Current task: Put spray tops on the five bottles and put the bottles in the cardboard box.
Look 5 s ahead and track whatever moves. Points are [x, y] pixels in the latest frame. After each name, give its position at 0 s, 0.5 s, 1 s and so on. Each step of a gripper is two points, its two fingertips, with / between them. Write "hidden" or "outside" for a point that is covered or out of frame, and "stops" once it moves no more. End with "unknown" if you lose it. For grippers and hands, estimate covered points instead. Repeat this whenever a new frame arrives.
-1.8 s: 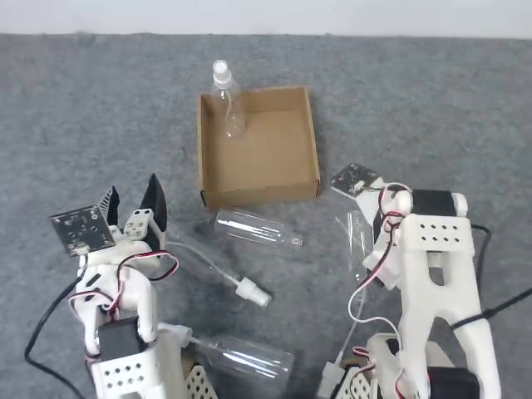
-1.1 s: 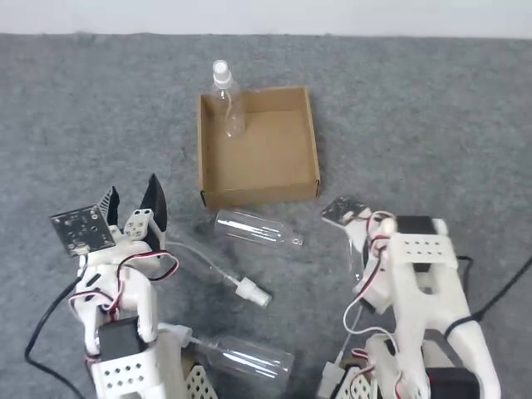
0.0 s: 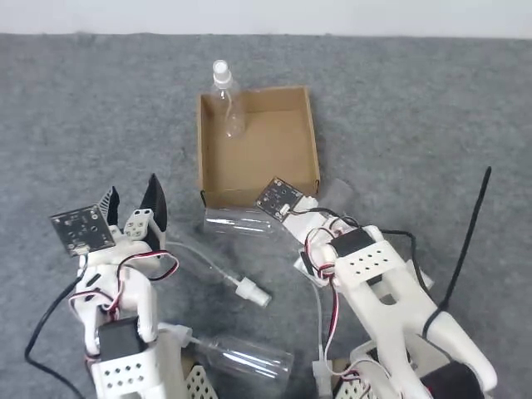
clear plastic bottle: [325, 211] [326, 211] [326, 211] [325, 212] [325, 212] [325, 212] hidden hidden hidden hidden [329, 226]
right gripper: [311, 249]/[339, 223] [313, 253]/[339, 225] [314, 251]/[331, 217] [315, 249]/[324, 209] [316, 248]/[319, 205] [317, 249]/[318, 207] [317, 249]/[319, 209] [315, 244]/[323, 207] [318, 250]/[326, 211] [326, 249]/[332, 210] [334, 246]/[337, 208]

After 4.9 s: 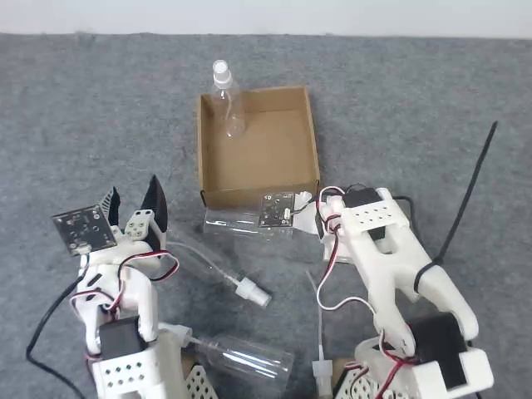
clear plastic bottle: [329, 226] [329, 226] [329, 226] [329, 226] [328, 227] [327, 226] [321, 227] [309, 234] [306, 236] [307, 236] [311, 232]
right gripper: [334, 246]/[338, 208] [334, 245]/[337, 209] [334, 244]/[337, 211] [334, 241]/[337, 213] [332, 241]/[336, 213] [329, 240]/[335, 212] [318, 241]/[329, 213] [301, 248]/[319, 222] [294, 250]/[319, 226] [294, 248]/[320, 226] [297, 243]/[324, 222]

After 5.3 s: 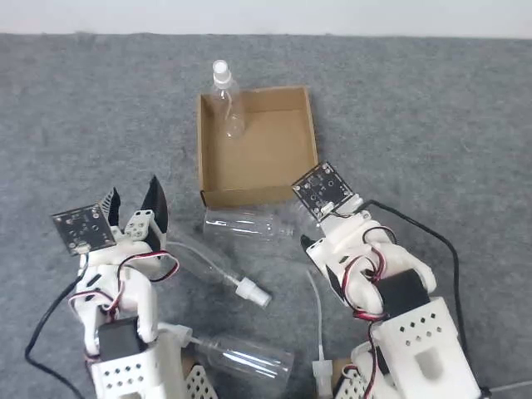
clear plastic bottle: [315, 226] [344, 203] [353, 199] [363, 195] [373, 190] [387, 186] stops
left gripper: [114, 187]/[155, 175] [145, 187]/[187, 186] [172, 208]/[205, 219] [199, 229]/[224, 253] [224, 249]/[240, 285] [239, 270]/[249, 311] [242, 269]/[248, 308] [244, 265]/[249, 298] [247, 256]/[252, 286] stops
right gripper: [302, 235]/[329, 216] [327, 213]/[359, 200] [336, 207]/[369, 197] [345, 201]/[378, 194] [355, 195]/[389, 191] [369, 189]/[403, 187] stops

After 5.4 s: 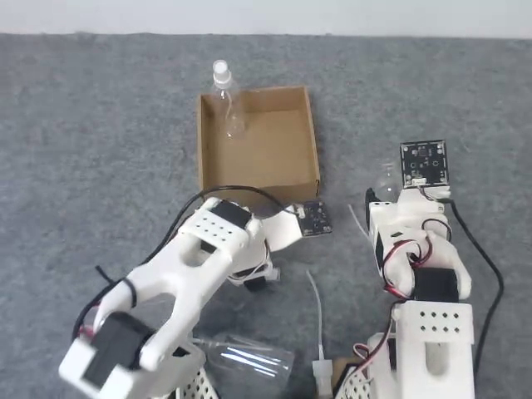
clear plastic bottle: [387, 186] [387, 186] [387, 186] [387, 186] [387, 186] [385, 187] [382, 187] [377, 186] [372, 185] [352, 187] [334, 190]
clear plastic bottle: hidden [188, 284] [188, 285] hidden [191, 297] stops
white spray top with tube: [241, 270] [243, 265] [244, 262] hidden hidden [249, 204] [239, 203] [221, 203] [204, 202] [191, 199] [179, 196]
left gripper: [246, 255]/[256, 288] [251, 256]/[257, 284] [253, 255]/[258, 277] [248, 251]/[254, 270] [256, 237]/[267, 254] [254, 200]/[273, 216] [240, 183]/[264, 196] [217, 181]/[245, 187] [194, 179]/[227, 179] [178, 175]/[212, 173] [162, 173]/[197, 167]
right gripper: [369, 189]/[403, 187] [369, 189]/[403, 187] [369, 189]/[403, 187] [369, 189]/[403, 187] [369, 189]/[403, 187] [367, 190]/[401, 188] [363, 190]/[398, 187] [358, 190]/[392, 186] [352, 190]/[387, 185] [334, 194]/[368, 185] [317, 198]/[350, 186]

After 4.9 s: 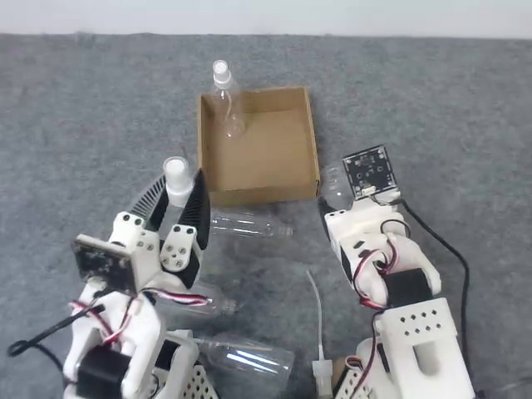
clear plastic bottle: [337, 189] [324, 196] [311, 203] [301, 208] [294, 210] [291, 211] [291, 211] [291, 211] [289, 213] [285, 215] [277, 223]
white spray top with tube: [181, 196] [168, 194] [156, 193] [150, 192] stops
left gripper: [165, 173]/[200, 168] [150, 173]/[185, 164] [134, 172]/[169, 160] [128, 172]/[163, 158] stops
right gripper: [320, 197]/[352, 185] [306, 204]/[338, 189] [292, 210]/[324, 194] [282, 215]/[314, 197] [274, 218]/[306, 199] [272, 219]/[303, 199] [272, 219]/[303, 199] [272, 219]/[303, 199] [270, 220]/[301, 201] [266, 223]/[297, 203] [258, 233]/[288, 211]

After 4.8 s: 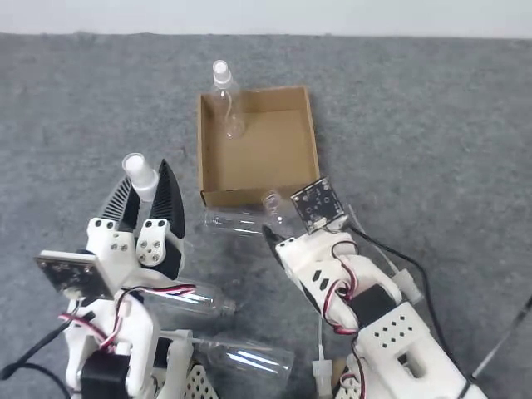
clear plastic bottle: [283, 216] [271, 221] [252, 235] [234, 250] [229, 252] [228, 250] [228, 250] [232, 248] [239, 243] [246, 243] [258, 244]
white spray top with tube: [151, 192] [149, 190] [149, 190] [149, 190] [149, 190] [157, 190] [173, 192] [192, 197] [208, 202] [214, 205] [223, 210]
left gripper: [129, 172]/[164, 158] [125, 170]/[161, 154] [125, 170]/[160, 154] [125, 170]/[160, 154] [125, 171]/[160, 154] [135, 172]/[170, 156] [152, 173]/[188, 161] [175, 176]/[211, 168] [193, 180]/[229, 176] [201, 183]/[235, 181] [211, 185]/[245, 186]
right gripper: [263, 225]/[294, 204] [252, 230]/[283, 208] [234, 246]/[263, 220] [216, 264]/[244, 234] [213, 267]/[239, 236] [210, 265]/[237, 233] [210, 265]/[237, 233] [214, 262]/[241, 230] [218, 257]/[245, 224] [221, 252]/[247, 216] [228, 245]/[254, 207]

